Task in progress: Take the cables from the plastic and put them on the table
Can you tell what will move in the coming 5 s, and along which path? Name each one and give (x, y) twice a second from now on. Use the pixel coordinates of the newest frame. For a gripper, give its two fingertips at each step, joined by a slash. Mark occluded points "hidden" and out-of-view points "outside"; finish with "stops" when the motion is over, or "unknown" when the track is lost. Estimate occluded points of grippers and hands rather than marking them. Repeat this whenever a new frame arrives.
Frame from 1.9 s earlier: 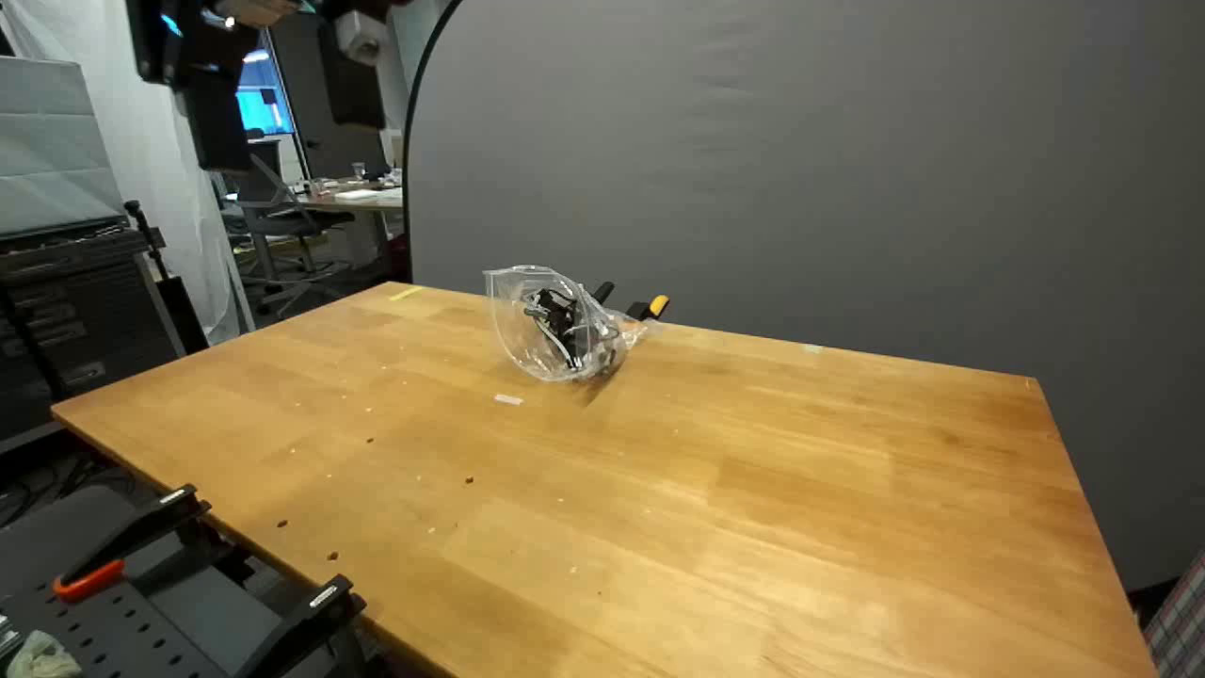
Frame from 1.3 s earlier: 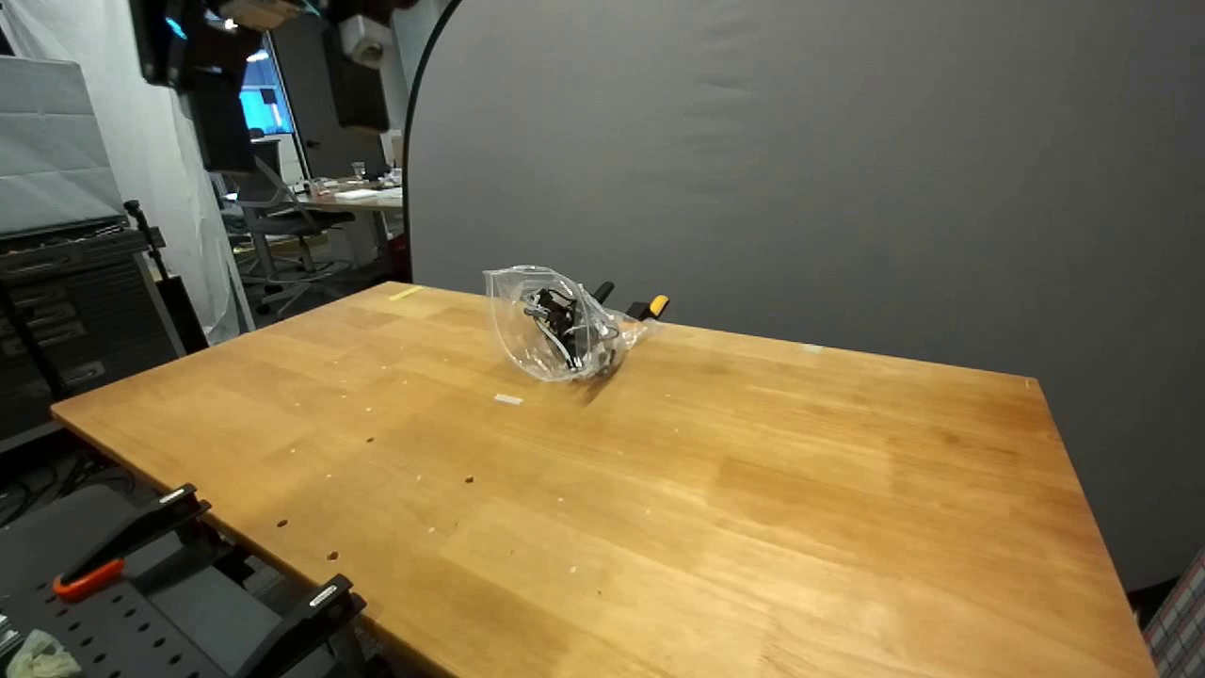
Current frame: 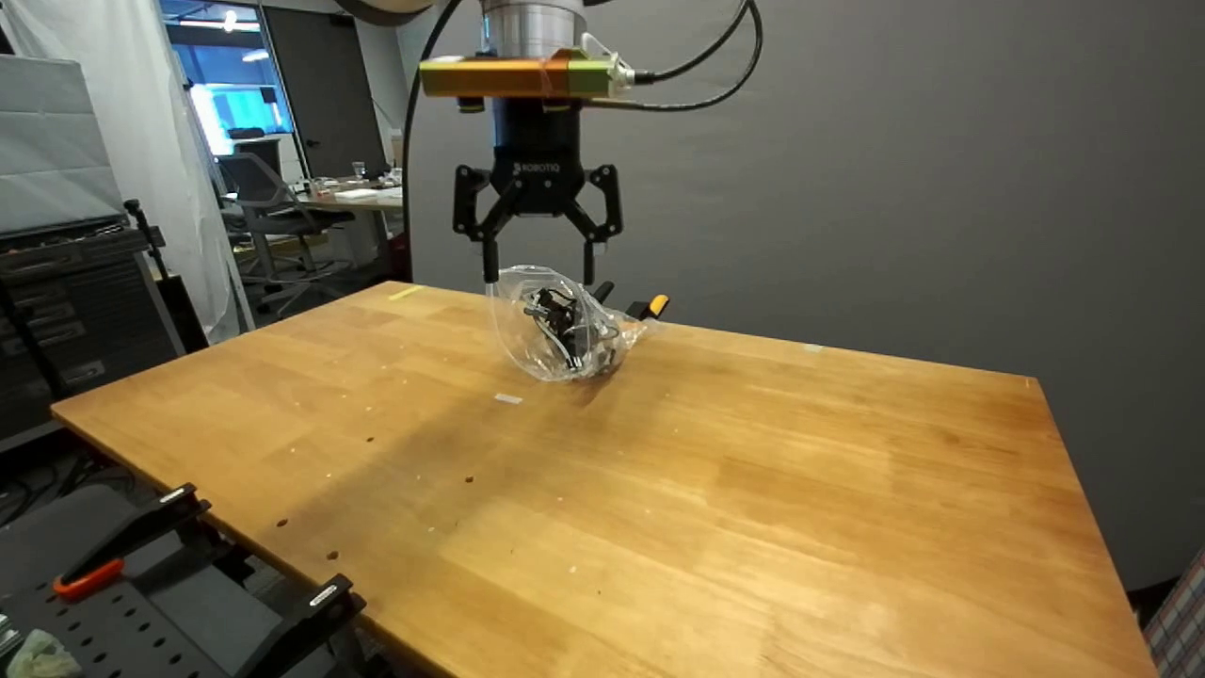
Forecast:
black cable harness: (569, 330) (569, 330) (569, 330) (570, 331) (572, 333) (576, 334) (576, 335) (576, 335) (574, 335) (571, 335) (542, 337)
gripper: (590, 284)/(499, 284) (587, 321)/(508, 323) (567, 340)/(496, 338) (571, 336)/(507, 337) (573, 331)/(511, 334) (587, 336)/(527, 343) (586, 348)/(550, 353) (571, 344)/(565, 345) (573, 351)/(567, 352) (582, 331)/(576, 332) (541, 292)/(533, 292)

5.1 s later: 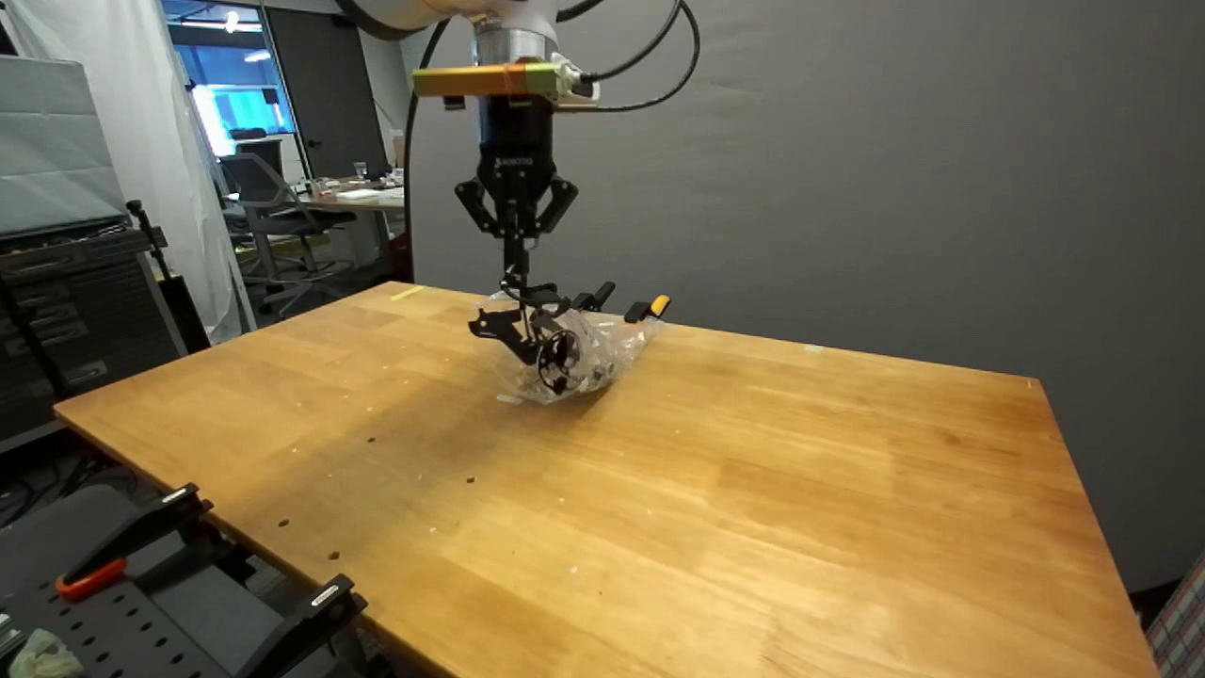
black cable harness: (535, 337) (469, 307) (416, 305) (396, 316) (394, 316) (281, 287) (316, 303) (373, 311) (428, 319) (466, 352) (480, 396)
clear plastic bag: (567, 347) (570, 350) (552, 345) (534, 339) (535, 337) (533, 338) (539, 345) (541, 345) (550, 349) (563, 354) (569, 354)
gripper: (525, 275)/(517, 275) (431, 204)/(424, 203) (336, 157)/(331, 154) (316, 198)/(311, 195) (311, 224)/(306, 221) (211, 162)/(206, 159) (270, 168)/(266, 165) (360, 204)/(357, 201) (453, 246)/(451, 242) (512, 289)/(510, 284) (569, 325)/(550, 293)

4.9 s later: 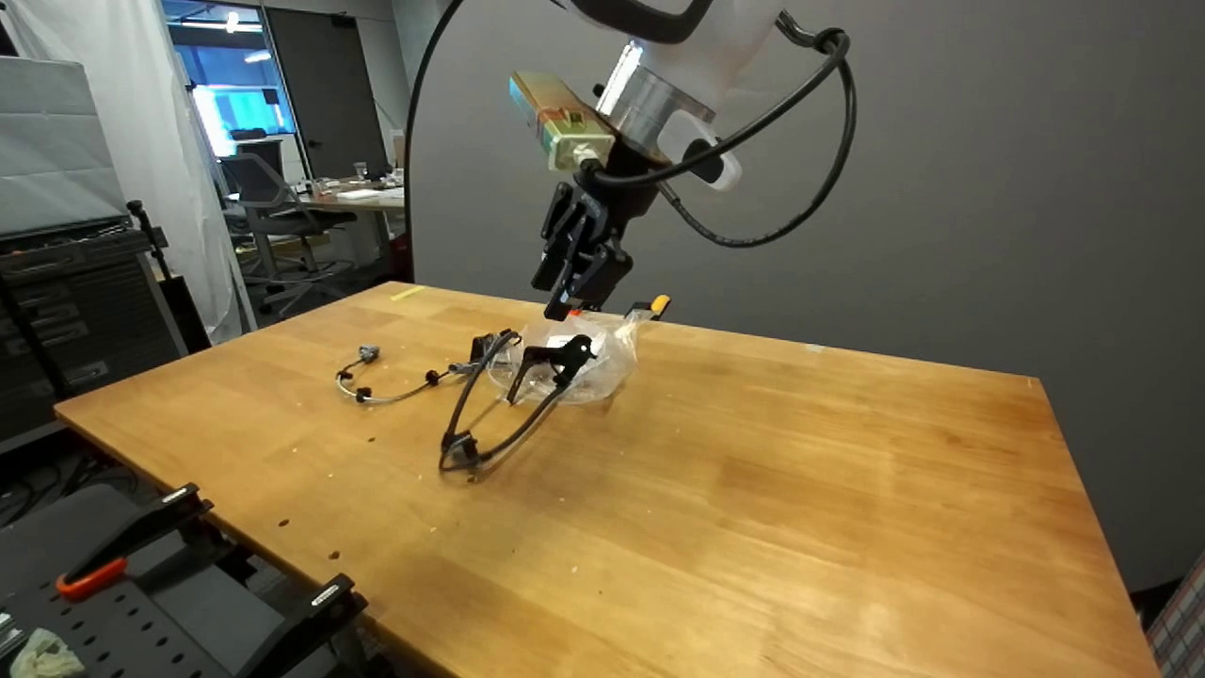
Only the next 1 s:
gripper: (551, 320)/(539, 294) (604, 307)/(559, 272) (609, 246)/(552, 244)

